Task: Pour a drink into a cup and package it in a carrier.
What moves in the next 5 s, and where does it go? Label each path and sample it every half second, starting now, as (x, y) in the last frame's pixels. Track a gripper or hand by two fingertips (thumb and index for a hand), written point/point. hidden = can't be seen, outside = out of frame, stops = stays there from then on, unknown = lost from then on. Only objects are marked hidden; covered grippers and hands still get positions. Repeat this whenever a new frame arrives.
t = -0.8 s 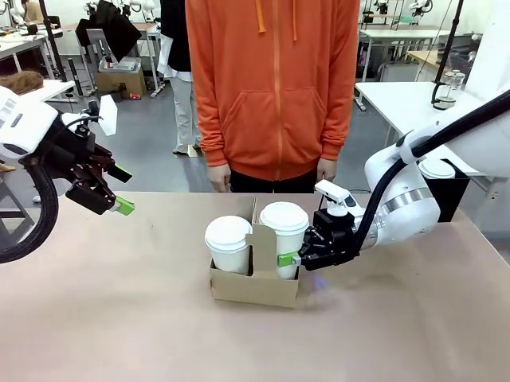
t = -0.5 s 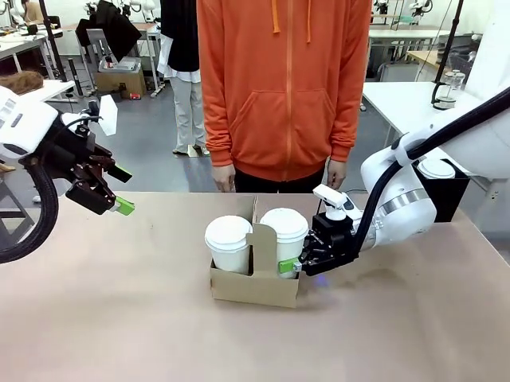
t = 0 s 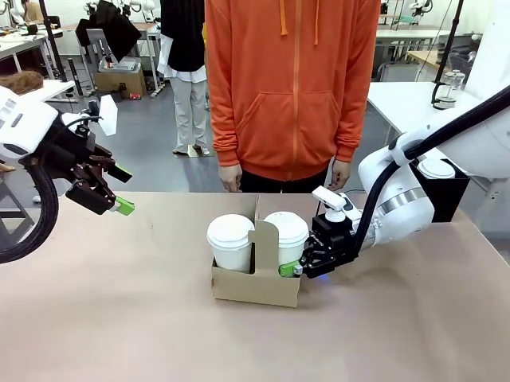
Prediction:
white lidded paper cup: (285, 251) (284, 253) (284, 253) (284, 253) (284, 253) (284, 253) (284, 253) (285, 252) (308, 194) (375, 119) (445, 94)
white lidded paper cup: (233, 251) (232, 252) (232, 252) (232, 252) (232, 252) (232, 252) (232, 252) (233, 249) (269, 194) (373, 123) (437, 95)
brown cardboard cup carrier: (257, 261) (256, 263) (256, 263) (256, 263) (256, 263) (256, 263) (256, 263) (257, 261) (287, 205) (372, 129) (440, 98)
hand on the left: (239, 186)/(237, 194) (240, 186)/(237, 194) (240, 187)/(237, 194) (239, 187)/(237, 194) (237, 187)/(235, 194) (239, 186)/(238, 193) (246, 173)/(244, 182) (256, 180)/(249, 190) (294, 156)/(286, 160) (380, 91)/(381, 93) (451, 70)/(457, 70)
hand on the right: (333, 184)/(331, 190) (335, 184)/(333, 192) (335, 184)/(332, 192) (334, 185)/(331, 192) (333, 185)/(330, 192) (331, 185)/(328, 191) (331, 183)/(327, 190) (325, 170)/(320, 176) outside outside outside
robot's right gripper: (264, 249)/(282, 271) (275, 235)/(295, 261) (318, 220)/(334, 245) (413, 204)/(406, 221) (453, 202)/(434, 212) stops

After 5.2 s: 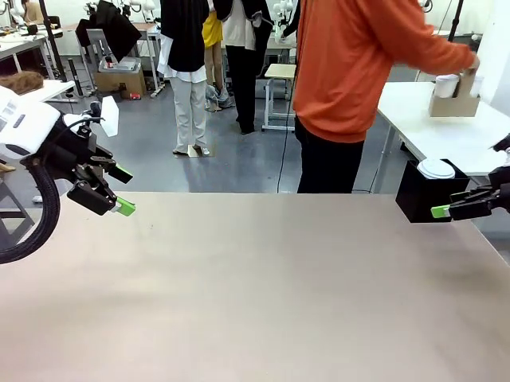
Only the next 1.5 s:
white lidded paper cup: (444, 93) (460, 97) stops
brown cardboard cup carrier: (456, 95) (468, 97) stops
hand on the left: (470, 70)/(476, 69) (483, 72)/(488, 72) (382, 126)/(386, 130) (321, 158)/(325, 164)

